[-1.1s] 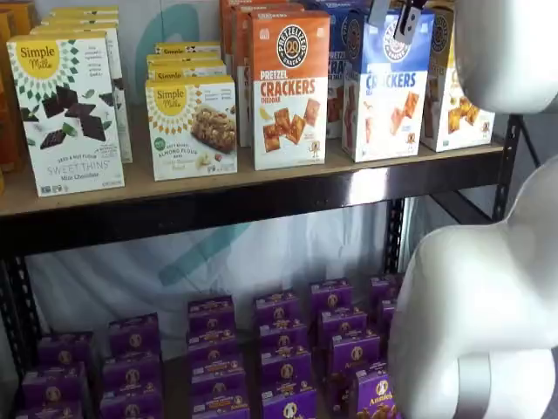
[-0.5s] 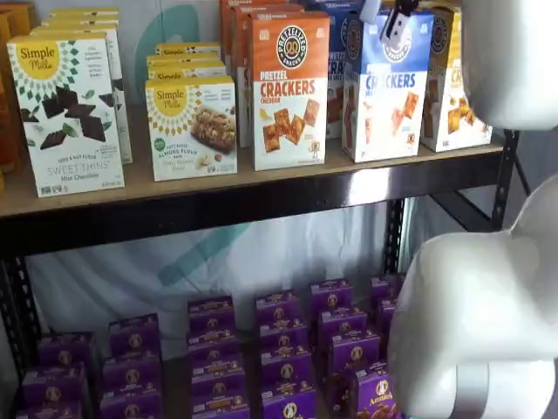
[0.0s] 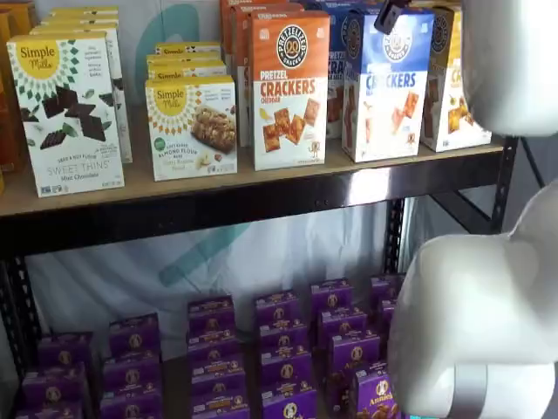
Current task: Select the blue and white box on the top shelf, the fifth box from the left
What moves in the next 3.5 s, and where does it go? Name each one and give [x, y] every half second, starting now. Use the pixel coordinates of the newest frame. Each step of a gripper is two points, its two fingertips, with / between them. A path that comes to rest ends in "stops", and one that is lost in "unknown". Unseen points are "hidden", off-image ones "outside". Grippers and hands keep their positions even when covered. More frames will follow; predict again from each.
robot gripper: [364, 3]/[383, 31] [368, 1]/[385, 28] [370, 12]/[386, 39] [371, 22]/[388, 48] [372, 30]/[389, 53] [375, 42]/[386, 55] [380, 40]/[391, 52] [385, 38]/[397, 49]

